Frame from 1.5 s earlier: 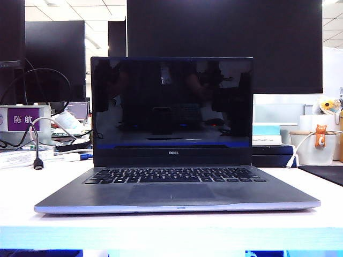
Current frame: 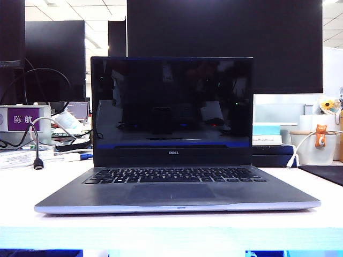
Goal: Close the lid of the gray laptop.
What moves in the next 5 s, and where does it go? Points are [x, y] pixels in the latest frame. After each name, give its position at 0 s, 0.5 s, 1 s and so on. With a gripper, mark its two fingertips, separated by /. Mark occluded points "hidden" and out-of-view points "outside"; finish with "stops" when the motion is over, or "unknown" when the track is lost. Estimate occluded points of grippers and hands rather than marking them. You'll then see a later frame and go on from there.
gray Dell laptop: [174, 138] [174, 138] [174, 138] [174, 138] [174, 136] [175, 135] [175, 135] [176, 147] [176, 159] [176, 172] [177, 188]
robot's left gripper: outside outside [85, 12]/[87, 10] [118, 60]/[120, 60] [112, 73]/[114, 73] [118, 87]/[120, 86] [121, 75]/[124, 74] [110, 114]/[111, 114] [99, 123]/[100, 123] [104, 139]/[105, 139] [94, 127]/[95, 127]
robot's right gripper: outside [338, 13]/[338, 13] [311, 25]/[311, 25] [305, 20]/[305, 20] [305, 20]/[305, 20] [306, 22]/[306, 22] [308, 28]/[308, 28] [309, 30]/[309, 30] [311, 34]/[311, 34] [312, 37]/[312, 37] [315, 40]/[315, 40]

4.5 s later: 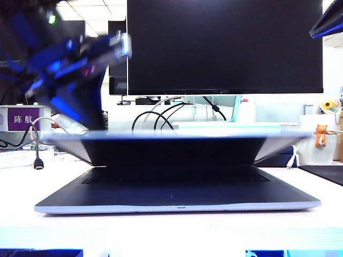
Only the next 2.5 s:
gray Dell laptop: [176, 172] [177, 188] stops
robot's left gripper: [104, 139]/[105, 139] [94, 126]/[95, 126] outside/[1, 40] outside outside outside
robot's right gripper: [312, 37]/[312, 37] [315, 39]/[315, 39] outside outside outside outside

